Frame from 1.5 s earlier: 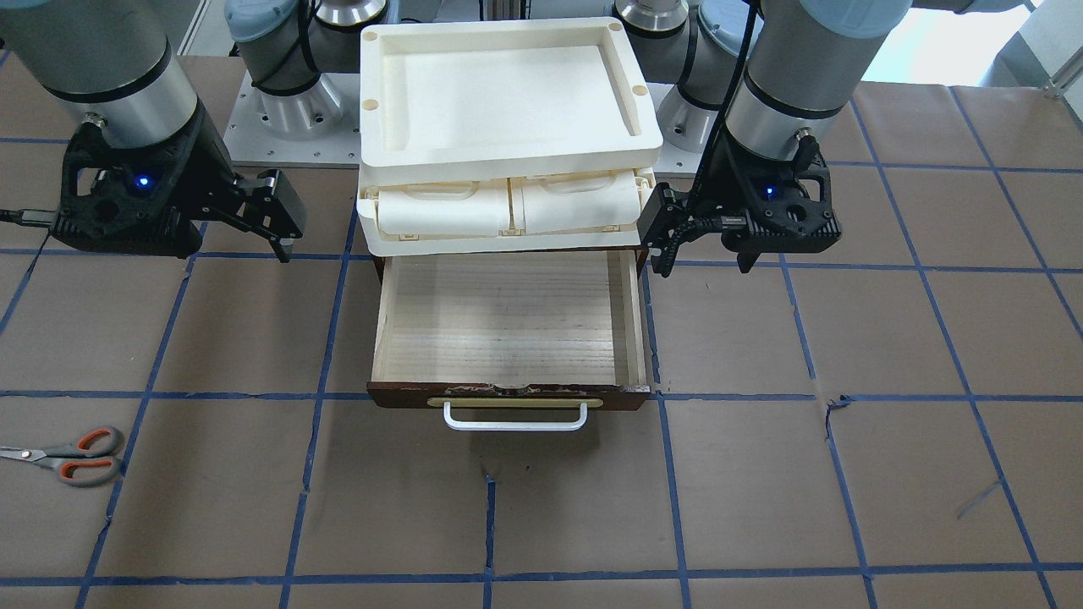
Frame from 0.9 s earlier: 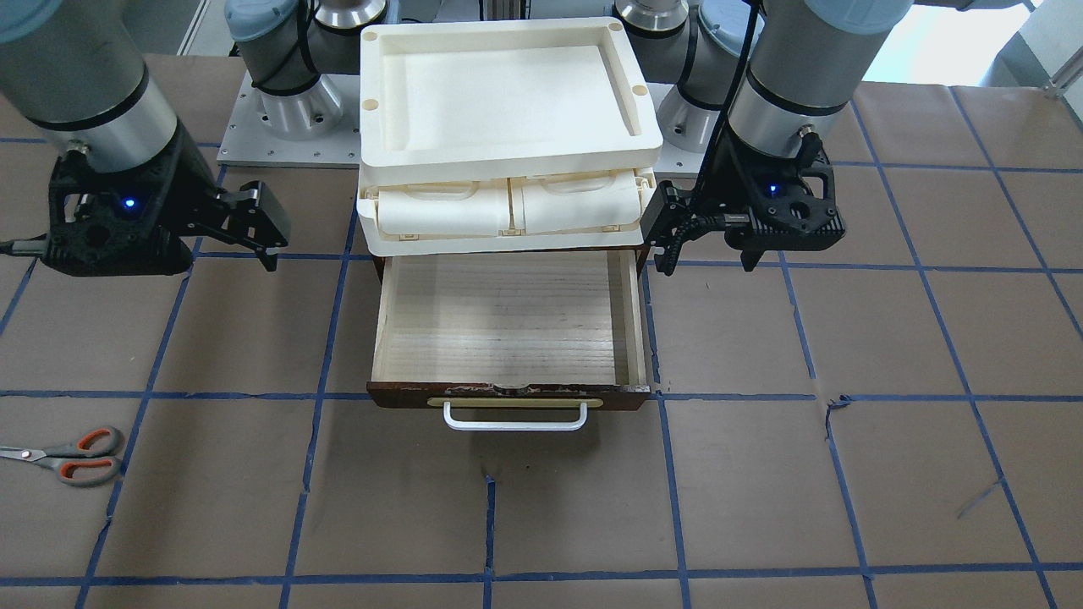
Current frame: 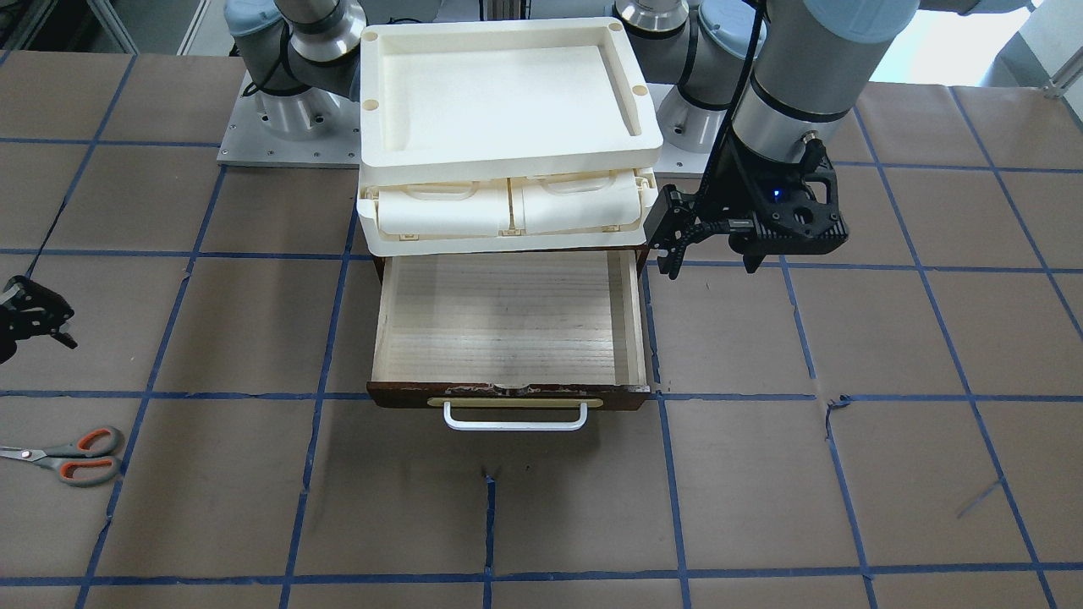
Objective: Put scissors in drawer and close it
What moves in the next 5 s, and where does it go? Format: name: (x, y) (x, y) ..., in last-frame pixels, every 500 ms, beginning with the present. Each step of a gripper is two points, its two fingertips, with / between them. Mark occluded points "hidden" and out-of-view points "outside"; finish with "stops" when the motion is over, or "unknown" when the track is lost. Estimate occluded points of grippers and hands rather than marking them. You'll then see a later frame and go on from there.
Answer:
orange and grey scissors: (59, 457) (59, 457) (59, 457) (59, 457) (59, 457) (59, 457) (59, 457) (59, 457) (56, 451) (54, 441) (112, 419)
robot's left gripper: (744, 267)/(666, 269) (769, 269)/(692, 271) (778, 268)/(700, 270) (772, 267)/(695, 269) stops
robot's right gripper: (76, 345)/outside (37, 395)/outside (53, 404)/(20, 469) (53, 412)/(26, 474) (58, 418)/(31, 475) (63, 423)/(38, 474) (65, 425)/(41, 474) (68, 428)/(46, 473) (64, 441)/(53, 464) (46, 442)/(32, 466) (75, 410)/(57, 437)

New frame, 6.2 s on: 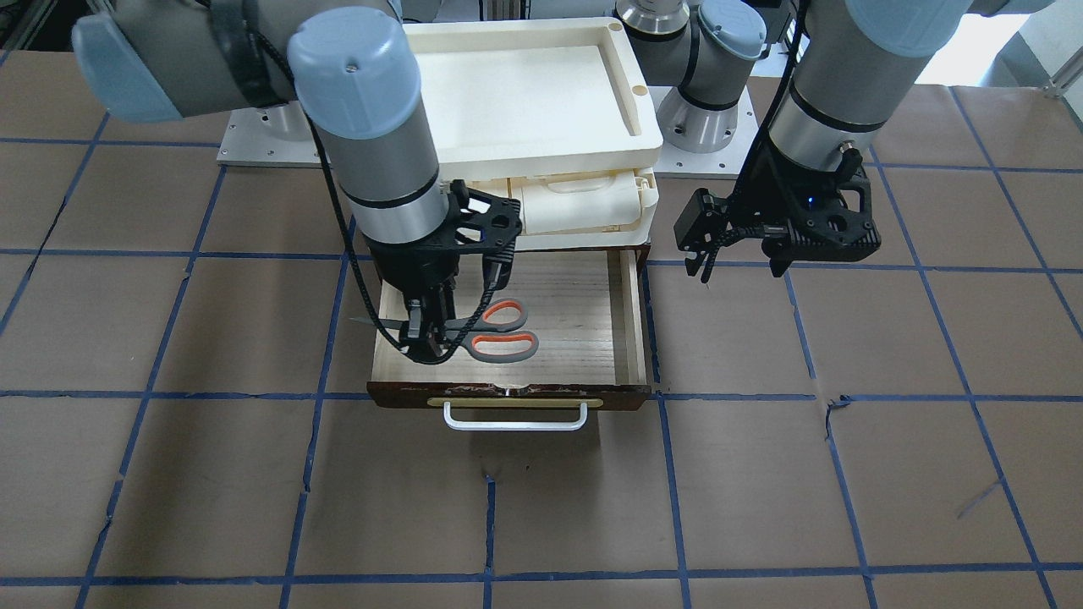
orange and grey scissors: (474, 332) (513, 333) (523, 334) (528, 335) (530, 337) (531, 338) (531, 342) (531, 347) stops
robot's right gripper: (445, 325)/(439, 350) (499, 326)/(496, 350) (512, 326)/(509, 350) (517, 328)/(514, 351) (521, 329)/(519, 351) (520, 331)/(518, 354) (520, 333)/(517, 355) (522, 331)/(518, 353) (524, 320)/(518, 360) (505, 308)/(492, 372) (344, 272)/(290, 338)

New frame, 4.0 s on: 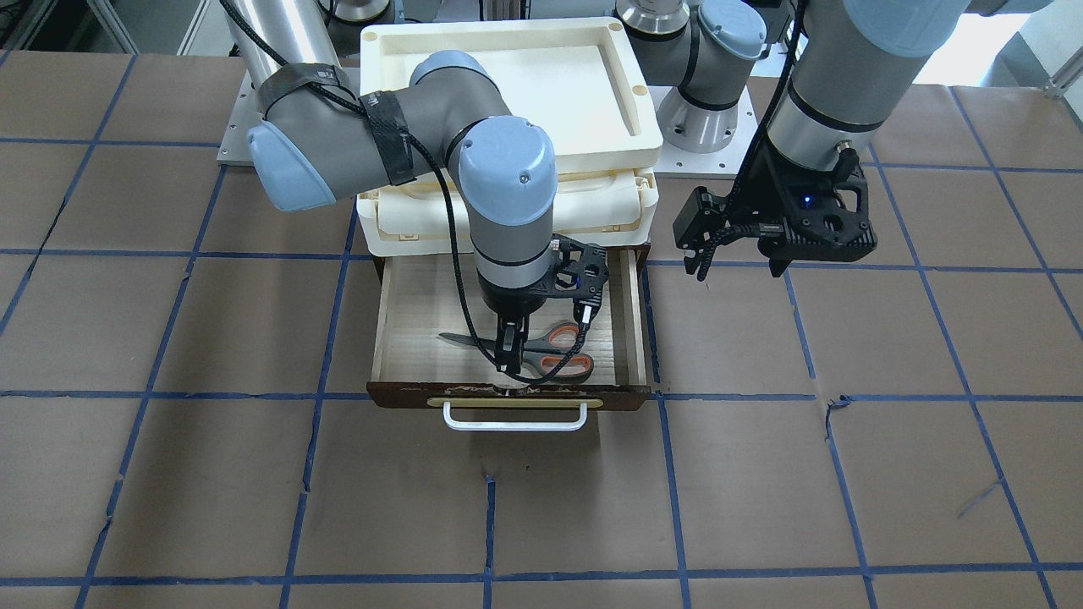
orange and grey scissors: (531, 352) (531, 352) (531, 352) (531, 352) (531, 352) (531, 352) (531, 352) (531, 352) (532, 348) (535, 341) (537, 329)
robot's left gripper: (768, 271)/(691, 269) (768, 271)/(691, 269) (772, 274)/(695, 273) (769, 334)/(693, 333) (744, 433)/(671, 432) (718, 452)/(649, 451) (704, 442)/(638, 442) (692, 419)/(629, 420) (687, 402)/(625, 405) (686, 386)/(624, 390) (685, 366)/(624, 370)
robot's right gripper: (524, 319)/(517, 360) (502, 308)/(489, 372) (339, 270)/(284, 336) (250, 225)/(154, 261) (268, 207)/(171, 212) (270, 198)/(177, 200) (270, 218)/(178, 220) stops

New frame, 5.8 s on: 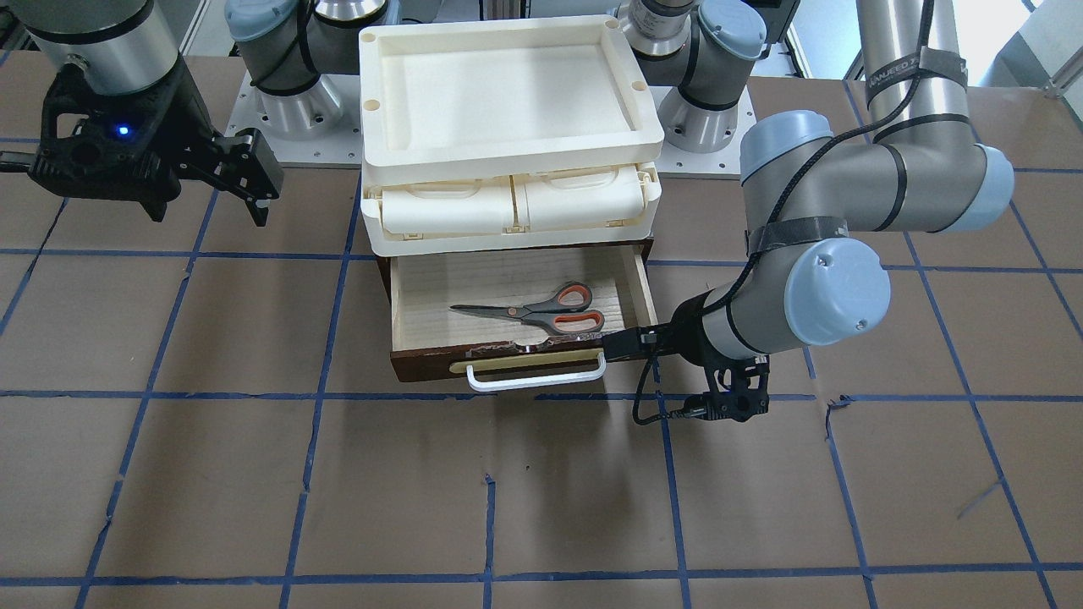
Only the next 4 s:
orange and grey scissors: (541, 311) (539, 296) (537, 280) (535, 266) hidden hidden hidden hidden hidden
wooden drawer with white handle: (520, 301) (518, 288) (517, 276) (516, 264) (515, 259) stops
robot's left gripper: (678, 345)/(619, 351) (676, 324)/(617, 332) (671, 302)/(613, 313) (668, 291)/(611, 302) (666, 269)/(610, 280) (665, 257)/(609, 268) (670, 279)/(613, 289) (720, 328)/(655, 335) (777, 298)/(706, 310)

